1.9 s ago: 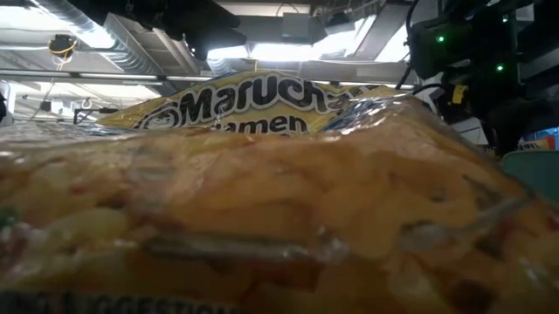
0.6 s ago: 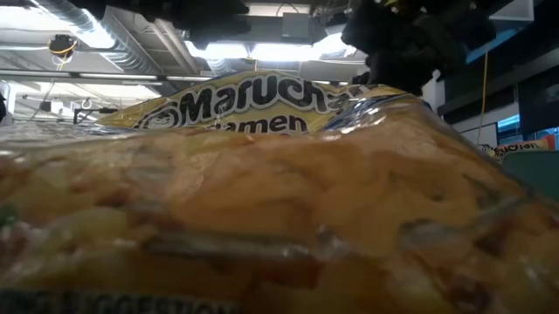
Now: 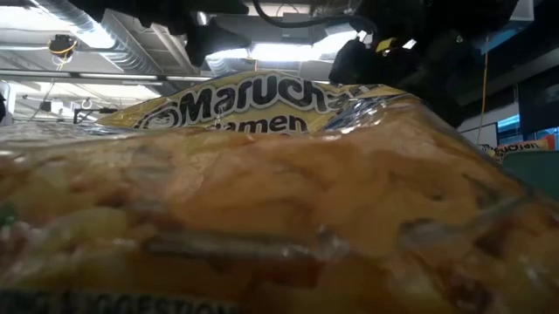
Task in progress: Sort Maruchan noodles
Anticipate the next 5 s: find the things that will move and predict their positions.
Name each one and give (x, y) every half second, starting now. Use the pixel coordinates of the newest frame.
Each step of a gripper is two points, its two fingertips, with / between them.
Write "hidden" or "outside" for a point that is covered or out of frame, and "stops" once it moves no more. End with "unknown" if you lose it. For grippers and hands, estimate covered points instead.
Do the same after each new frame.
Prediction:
orange chicken ramen packet: hidden hidden hidden hidden hidden hidden hidden hidden (71, 54) (144, 69) (189, 64)
robot's left gripper: (250, 39)/(247, 9) (179, 23)/outside outside outside outside outside outside outside (62, 27)/(62, 27) (145, 54)/(145, 54) (186, 52)/(186, 52)
robot's right gripper: (336, 177)/(325, 177) (320, 188)/(310, 187) (315, 182)/(303, 178) (304, 189)/(288, 180) (303, 188)/(288, 180) (304, 189)/(289, 181) (304, 189)/(289, 181) (311, 195)/(296, 187) (322, 122)/(306, 128) (296, 30)/(279, 64) (267, 8)/(262, 61)

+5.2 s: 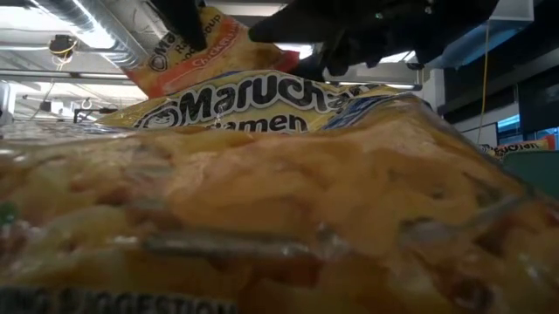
orange chicken ramen packet: (207, 58) (229, 63) (250, 68) (276, 67) (311, 50) (343, 33) (328, 24) (314, 15) (305, 5) (293, 1) (303, 8)
robot's left gripper: (201, 50)/(201, 50) (215, 48)/(215, 48) (225, 48)/(225, 48) (217, 3)/outside (254, 46)/(255, 41) (265, 49)/(267, 42) (287, 62)/(286, 34) (289, 46)/(288, 16) (301, 25)/outside (313, 12)/outside (310, 20)/(308, 10)
robot's right gripper: (249, 34)/(247, 82) (228, 55)/(230, 89) (231, 77)/(232, 86) (304, 86)/(303, 92) (354, 44)/(352, 51) (350, 42)/(349, 48) (333, 34)/(333, 41) (311, 20)/(310, 28) outside/(317, 6) outside outside

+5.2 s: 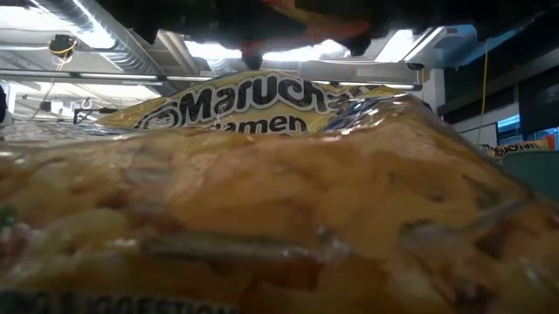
orange chicken ramen packet: (306, 10) (290, 31) (293, 37) (293, 38) (310, 40) (370, 40) (442, 61) (500, 109) (516, 140) (520, 156) (523, 163)
robot's left gripper: (306, 38)/(304, 30) (285, 86)/(283, 83) (287, 90)/(286, 86) (286, 90)/(285, 87) (286, 82)/(282, 73) (253, 75)/(244, 64) (244, 85)/(231, 76) (251, 75)/(239, 65) (252, 74)/(240, 64) stops
robot's right gripper: (296, 2)/(295, 23) (321, 4)/(320, 42) (266, 6)/(276, 37) (276, 59)/(282, 72) (284, 60)/(284, 62) (341, 43)/(340, 45) (437, 74)/(436, 75) (510, 119)/(509, 119) (515, 145)/(514, 145) (522, 162)/(521, 162) (518, 168)/(514, 163)

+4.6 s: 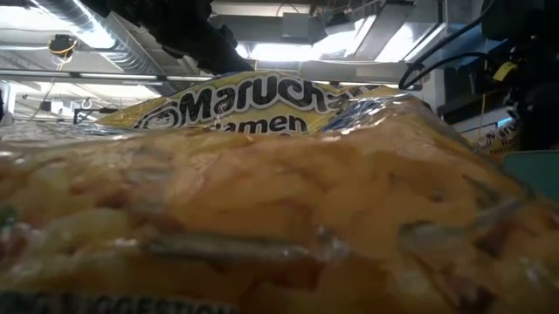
orange chicken ramen packet: (521, 158) (524, 164) (526, 167) stops
robot's left gripper: (252, 74)/(240, 64) (251, 72)/(237, 61) (251, 71)/(238, 60) (252, 71)/(238, 59) (255, 65)/(243, 53) (255, 66)/(243, 52) (199, 83)/(182, 65) (235, 40)/(222, 4) (130, 25)/outside outside outside
robot's right gripper: (523, 163)/(521, 162) (519, 165)/(514, 160) (512, 127)/(509, 128) outside (547, 174)/(547, 173) (511, 139)/(511, 139) (351, 105)/(351, 107) (286, 36)/(282, 46) (285, 10)/(272, 17) (302, 44)/(284, 53) (330, 22)/(295, 58)

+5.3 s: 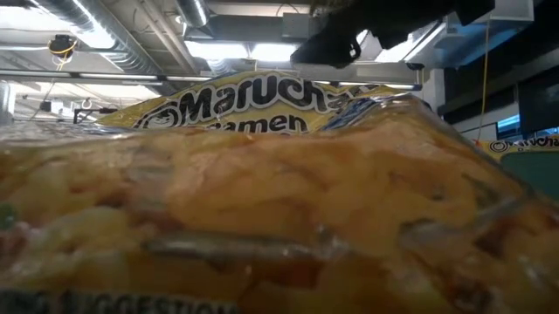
robot's left gripper: outside (3, 140)/outside outside outside (38, 191)/(18, 196) (33, 108)/(0, 87) outside outside outside (42, 155)/(1, 138) (76, 158)/(56, 160)
robot's right gripper: (329, 23)/(293, 57) (329, 19)/(293, 57) (339, 11)/(290, 59) (330, 15)/(283, 63) (327, 9)/(285, 66) (327, 8)/(285, 66) (327, 7)/(284, 64) (282, 29)/(249, 83) (213, 93)/(197, 118) (184, 126)/(194, 119) (194, 145)/(211, 151)

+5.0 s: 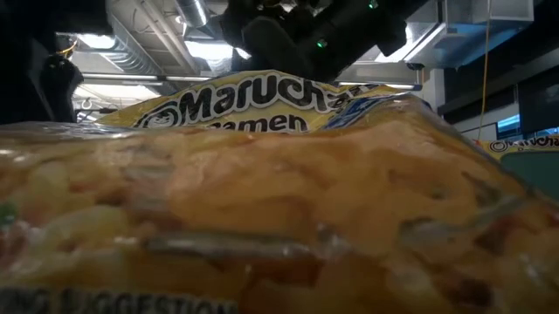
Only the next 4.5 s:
robot's left gripper: (76, 158)/(56, 160) (73, 198)/(48, 206) (138, 192)/(120, 193) (131, 142)/(114, 138) (114, 199)/(100, 204) (113, 204)/(96, 213) (126, 194)/(111, 201) (139, 184)/(123, 188) (130, 175)/(110, 175) (130, 111)/(106, 101)
robot's right gripper: (194, 145)/(211, 151) (229, 175)/(236, 170) (258, 147)/(259, 149) (262, 132)/(262, 143) (215, 145)/(238, 171) (175, 187)/(212, 223) (150, 173)/(190, 219) (162, 189)/(180, 209) (174, 194)/(182, 202) (216, 179)/(221, 183)

